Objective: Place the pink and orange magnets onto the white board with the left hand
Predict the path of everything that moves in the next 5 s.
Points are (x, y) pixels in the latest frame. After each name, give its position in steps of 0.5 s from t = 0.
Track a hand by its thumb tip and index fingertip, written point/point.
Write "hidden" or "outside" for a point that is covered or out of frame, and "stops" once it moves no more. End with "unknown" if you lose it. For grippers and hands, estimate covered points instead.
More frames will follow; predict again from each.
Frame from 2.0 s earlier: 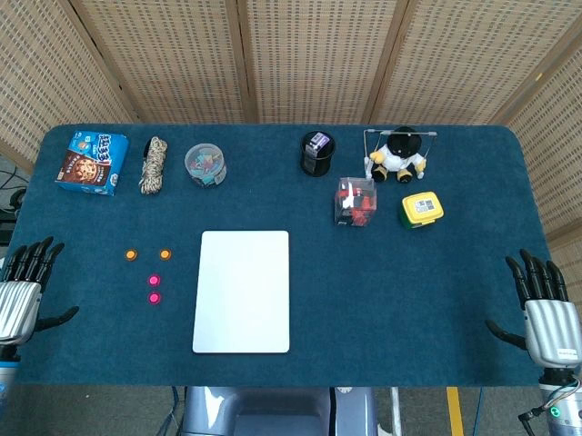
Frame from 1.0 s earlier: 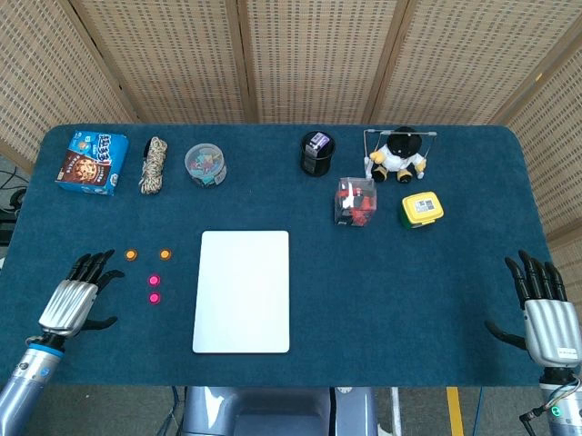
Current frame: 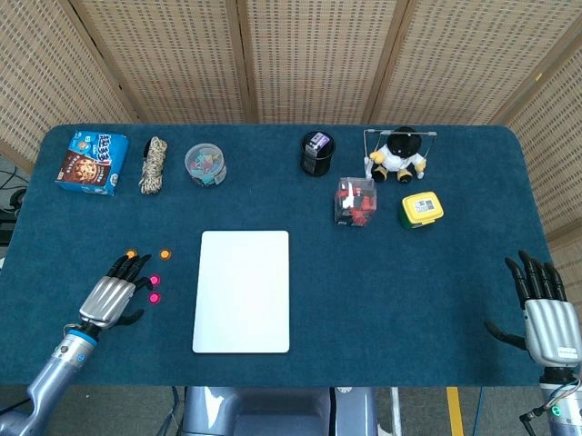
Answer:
pink magnet: (155, 298) (155, 298) (155, 298) (151, 299) (181, 295) (211, 312) stops
left robot hand: (143, 312)/(151, 289) (147, 309)/(155, 289) (150, 307)/(157, 290) (149, 306)/(154, 292) (178, 302)/(185, 289) (202, 320)/(216, 295) (159, 301)/(171, 273) (140, 296)/(149, 271) (147, 292)/(154, 273) (150, 290)/(156, 272) (150, 290)/(153, 276)

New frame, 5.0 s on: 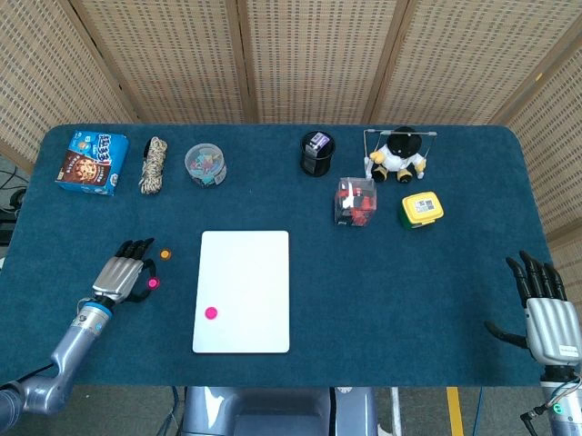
pink magnet: (153, 282) (173, 283) (211, 292) (233, 302) (236, 308) stops
orange magnet: (165, 254) hidden (165, 254) (165, 254) (165, 254) (165, 254) (165, 254) (164, 255) (163, 258) (177, 255) (199, 258)
left robot hand: (150, 290)/(153, 276) (169, 290)/(173, 276) (206, 300)/(213, 285) (228, 310)/(234, 295) (216, 302)/(227, 278) (157, 272)/(165, 251) (160, 267)/(166, 248) (162, 264)/(167, 248) (161, 264)/(165, 251) (174, 262)/(178, 248) (196, 264)/(202, 251)

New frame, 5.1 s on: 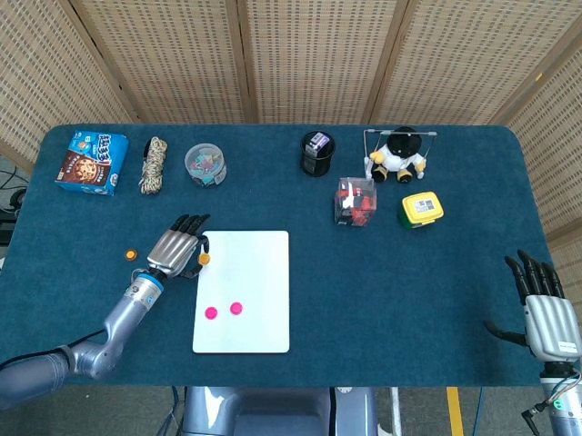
orange magnet: (131, 254) (131, 254) hidden (131, 254) (131, 254) (130, 257) (135, 255) (163, 247) (208, 244) (227, 253) (229, 257)
left robot hand: (201, 265)/(206, 252) (192, 268)/(205, 233) (145, 267)/(152, 241) (126, 266)/(131, 245) (129, 263)/(134, 244) (131, 263)/(133, 251) (135, 262)/(137, 249) (162, 255)/(166, 241) (207, 251)/(214, 237) (226, 262)/(232, 248) (228, 264)/(234, 252)

